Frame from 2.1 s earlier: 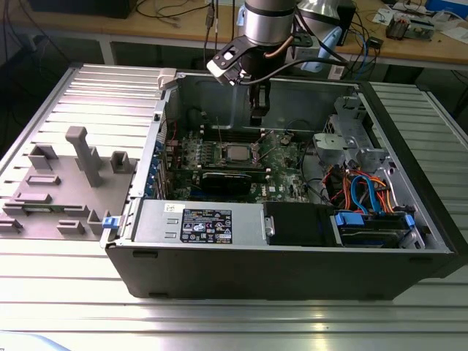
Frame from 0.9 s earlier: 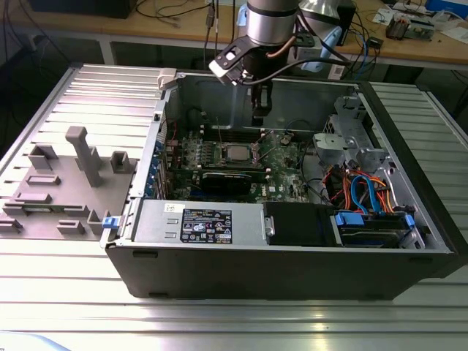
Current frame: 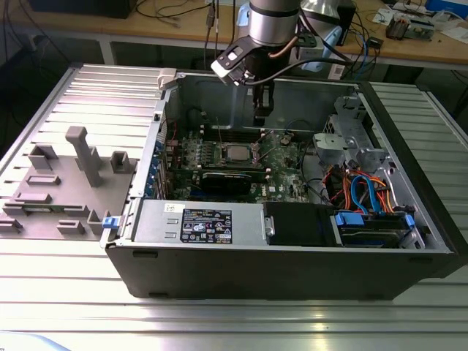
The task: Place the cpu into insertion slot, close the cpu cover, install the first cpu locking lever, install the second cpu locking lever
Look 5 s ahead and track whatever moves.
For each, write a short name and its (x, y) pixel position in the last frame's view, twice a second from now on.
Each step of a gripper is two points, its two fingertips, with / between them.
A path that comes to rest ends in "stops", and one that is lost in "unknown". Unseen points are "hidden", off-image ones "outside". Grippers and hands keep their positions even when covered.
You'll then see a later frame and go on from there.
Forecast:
gripper: (258, 125)/(258, 124) (259, 125)/(259, 124) (261, 125)/(261, 125) (262, 125)/(262, 125) (262, 125)/(262, 125) (263, 125)/(263, 125) (264, 125)/(264, 125) (269, 125)/(269, 125) (272, 125)/(272, 125) stops

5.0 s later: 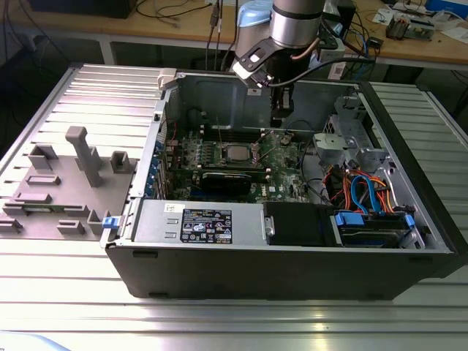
gripper: (274, 126)/(274, 125) (275, 126)/(275, 125) (277, 126)/(277, 125) (278, 126)/(278, 126) (283, 127)/(283, 126) (287, 131)/(287, 131) (287, 135)/(287, 135) (286, 139)/(286, 139) (283, 142)/(283, 142) stops

